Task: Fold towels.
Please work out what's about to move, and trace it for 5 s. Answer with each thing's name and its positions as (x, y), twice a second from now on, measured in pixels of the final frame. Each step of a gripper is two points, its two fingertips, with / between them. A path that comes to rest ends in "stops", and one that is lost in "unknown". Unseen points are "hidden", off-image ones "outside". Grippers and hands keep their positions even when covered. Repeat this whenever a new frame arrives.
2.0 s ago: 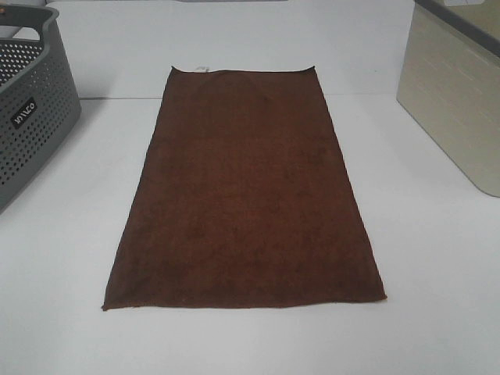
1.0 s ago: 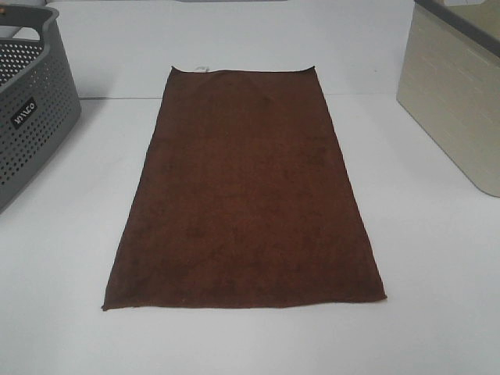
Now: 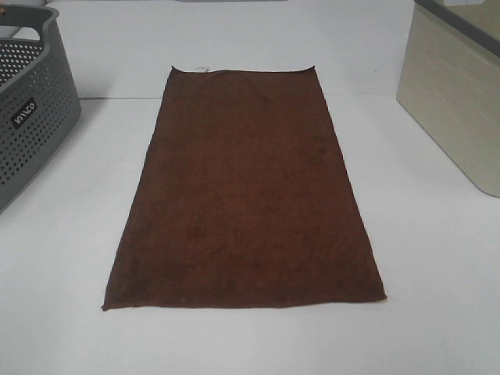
left gripper: outside outside outside outside outside outside outside outside (144, 259)/(98, 279) (164, 249)/(131, 265) (144, 265)/(141, 270)
right gripper: outside outside outside outside outside outside outside outside (356, 254)/(403, 274) (341, 254)/(373, 269) (353, 262)/(355, 266)

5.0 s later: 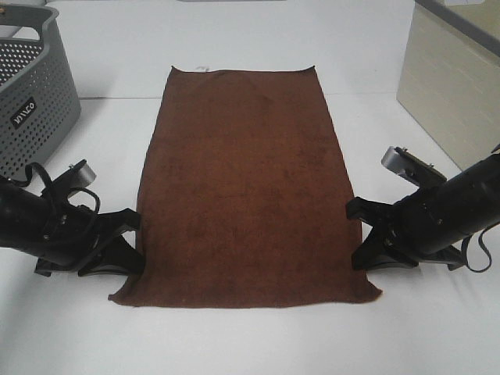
brown towel: (246, 197) (239, 211) (239, 245) (237, 207) (237, 172) (237, 144) stops
left gripper: (144, 265)/(141, 270) (120, 285)/(117, 289) (95, 345)/(92, 351) (116, 250)/(114, 256) (144, 135)/(141, 139) (158, 80)/(155, 84) (169, 80)/(166, 83) (183, 71)/(156, 80) (178, 80)/(131, 95) (156, 112)/(105, 130) (151, 133)/(98, 149)
right gripper: (353, 262)/(355, 266) (361, 268)/(364, 272) (386, 334)/(389, 339) (364, 235)/(366, 239) (333, 134)/(335, 138) (323, 83)/(325, 86) (312, 88)/(315, 91) (301, 89)/(325, 96) (299, 89)/(341, 101) (307, 93)/(351, 109) (308, 129)/(352, 146)

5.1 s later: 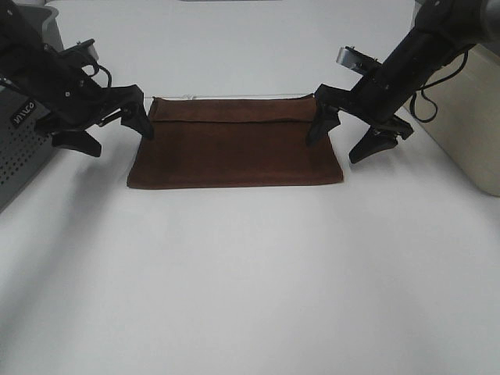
brown towel: (236, 145) (236, 145) (236, 153) (235, 165) (237, 191) (238, 189) (238, 181) (238, 172) (237, 170) stops
left gripper: (152, 137)/(99, 152) (168, 156)/(129, 168) (155, 166)/(135, 173) (140, 181)/(137, 183) (130, 208)/(126, 210) (139, 194)/(127, 199) (154, 173)/(127, 182) (169, 151)/(127, 164) (171, 149)/(128, 163) (168, 156)/(129, 168) (153, 160)/(145, 163)
right gripper: (308, 143)/(352, 160) (305, 157)/(341, 167) (318, 171)/(338, 177) (334, 190)/(337, 192) (350, 214)/(353, 217) (344, 199)/(356, 204) (328, 176)/(355, 185) (313, 153)/(355, 166) (308, 143)/(355, 157) (308, 140)/(356, 154) (309, 135)/(357, 150)

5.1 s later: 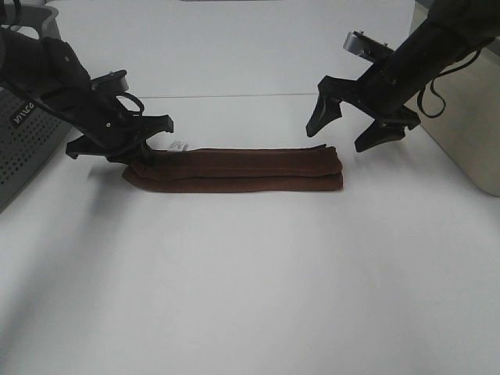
brown towel: (234, 170) (204, 163) (228, 157) (243, 166) (243, 166) (244, 165) (249, 166) (259, 168) (268, 170) stops
left gripper: (152, 160)/(148, 162) (136, 116)/(132, 118) (220, 90)/(206, 97) (279, 99)/(247, 117) (232, 65)/(198, 84) (196, 54)/(162, 70) outside outside outside outside outside
right gripper: (309, 134)/(357, 149) (311, 118)/(361, 135) (318, 89)/(371, 107) (322, 74)/(376, 93) (260, 78)/(306, 109) (225, 114)/(264, 148) (255, 122)/(299, 149) (300, 94)/(354, 114) (345, 66)/(410, 79) outside outside

